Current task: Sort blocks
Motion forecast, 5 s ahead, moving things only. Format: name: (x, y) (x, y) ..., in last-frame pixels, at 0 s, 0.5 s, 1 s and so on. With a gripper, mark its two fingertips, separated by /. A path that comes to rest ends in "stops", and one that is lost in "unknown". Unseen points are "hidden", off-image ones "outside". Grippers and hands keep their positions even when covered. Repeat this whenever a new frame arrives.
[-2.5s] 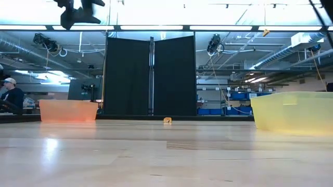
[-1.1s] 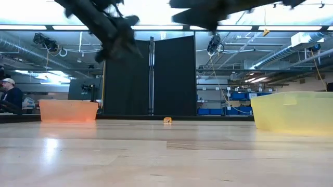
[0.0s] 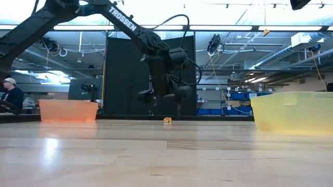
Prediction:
yellow block: (168, 121) (168, 121) (169, 120) (223, 86) (264, 74) (282, 98) hidden hidden hidden hidden hidden
robot's left gripper: (159, 117)/(178, 117) (160, 120)/(172, 121) (166, 120)/(170, 120) (226, 82)/(231, 78) (260, 78)/(266, 72) (268, 80)/(286, 61) (210, 31)/(218, 15) (164, 14)/outside stops

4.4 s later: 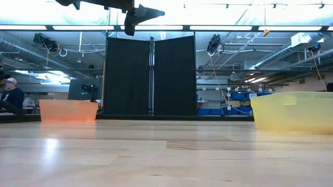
red block: hidden hidden hidden hidden hidden hidden hidden hidden (263, 65) (140, 43) (89, 52)
robot's left gripper: (164, 13)/outside (164, 13)/outside (164, 13)/outside (164, 13)/outside (165, 12)/outside (165, 12)/outside (165, 12)/outside (165, 12)/outside outside outside outside
robot's right gripper: outside outside outside outside outside outside outside outside outside (133, 17)/(138, 23) (90, 44)/(95, 49)

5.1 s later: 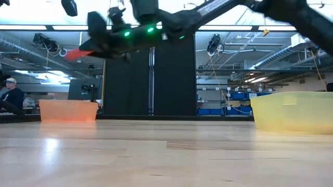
red block: (79, 54) (83, 71) (91, 76) (90, 72) (88, 71) (81, 80) (83, 86) (84, 105) (96, 118) (97, 118) (95, 114)
robot's right gripper: (82, 47)/(88, 51) (83, 66)/(89, 70) (91, 71)/(96, 76) (87, 53)/(90, 59) (85, 66)/(90, 71) (81, 73)/(87, 77) (82, 77)/(89, 81) (79, 74)/(89, 80) (78, 87)/(89, 92) (85, 110)/(101, 108) (92, 122)/(108, 121)

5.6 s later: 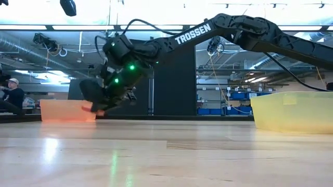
red block: (93, 111) (87, 85) (81, 85) (76, 85) (25, 114) (12, 122) (11, 122) (11, 122) (11, 122) (12, 122) (70, 86)
robot's left gripper: outside outside outside outside outside (87, 45)/(91, 34) (47, 82)/(52, 79) (20, 101)/(21, 104) (5, 121)/(5, 128) (8, 128)/(8, 131) (80, 82)/(83, 83)
robot's right gripper: (92, 111)/(98, 111) (87, 83)/(91, 85) (79, 86)/(83, 89) (76, 80)/(81, 84) (75, 79)/(82, 86) (68, 72)/(74, 80) (102, 64)/(108, 67) (154, 43)/(159, 47) (167, 31)/(173, 36) (166, 26)/(171, 32) (166, 22)/(171, 29)

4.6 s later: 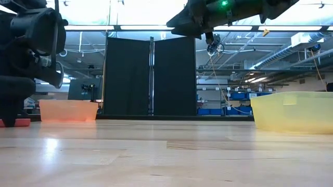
red block: (12, 123) (84, 77) (83, 87) hidden hidden hidden hidden hidden hidden hidden hidden
robot's left gripper: (12, 127)/(12, 129) (85, 77)/(89, 77) (83, 86)/(88, 87) (81, 79)/(94, 78) (91, 58)/(93, 52) (94, 52)/(94, 52) (82, 46)/(82, 46) (71, 37)/(71, 37) (70, 43)/(70, 43) (74, 39)/(74, 39) (90, 60)/(90, 59)
robot's right gripper: (166, 25)/(171, 32) (166, 21)/(170, 28) (166, 9)/(170, 17) (197, 11)/(200, 18) (246, 34)/(245, 35) (265, 39)/(265, 39) (276, 38)/(276, 38) (284, 35)/(284, 35) (291, 29)/(288, 31) stops

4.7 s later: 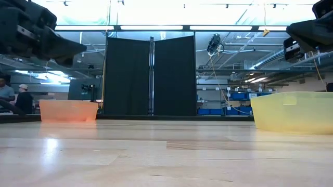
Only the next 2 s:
robot's left gripper: (84, 47)/(84, 47) (91, 60)/(90, 59) stops

